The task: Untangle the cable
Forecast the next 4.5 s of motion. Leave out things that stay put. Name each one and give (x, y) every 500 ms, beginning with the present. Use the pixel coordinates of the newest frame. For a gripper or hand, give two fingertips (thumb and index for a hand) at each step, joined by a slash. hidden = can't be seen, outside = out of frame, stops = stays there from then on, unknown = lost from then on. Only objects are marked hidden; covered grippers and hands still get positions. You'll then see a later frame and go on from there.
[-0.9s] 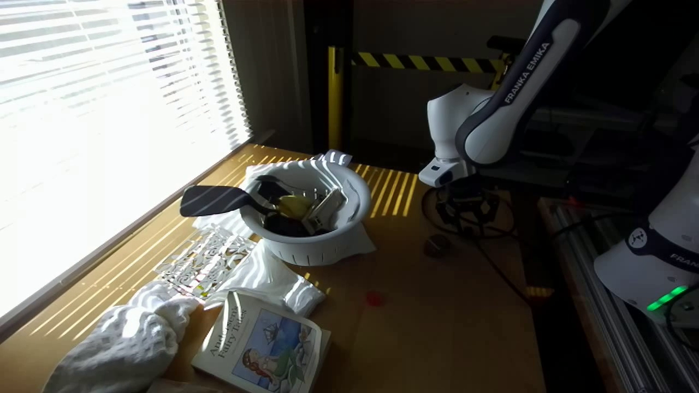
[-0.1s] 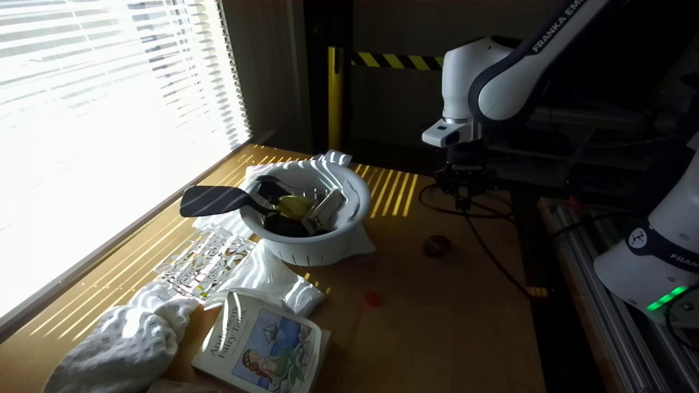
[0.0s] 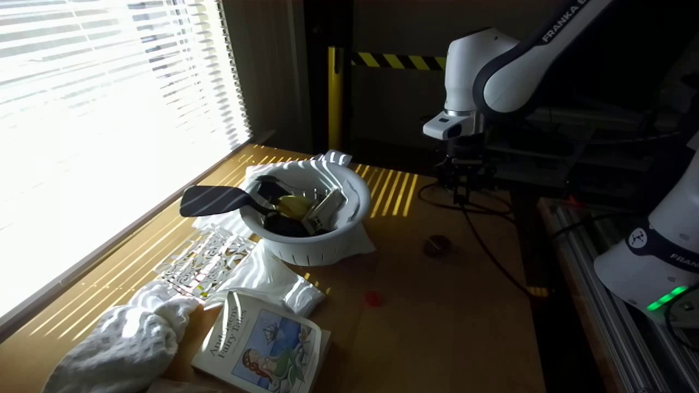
black cable: (473, 219) (468, 211) (446, 201) (448, 182) (445, 170) (434, 168) (413, 170) (389, 172) (379, 184) (406, 250)
human hand: outside outside outside outside outside (668, 5)/(661, 19) (672, 23)/(663, 36) (676, 46)/(667, 57) (654, 80)/(641, 91) (644, 88)/(631, 99)
gripper: (456, 201)/(465, 202) (431, 154)/(440, 156) (445, 121)/(456, 123) (477, 20)/(490, 24) outside outside outside outside (353, 32)/(353, 31) (350, 82)/(352, 80)

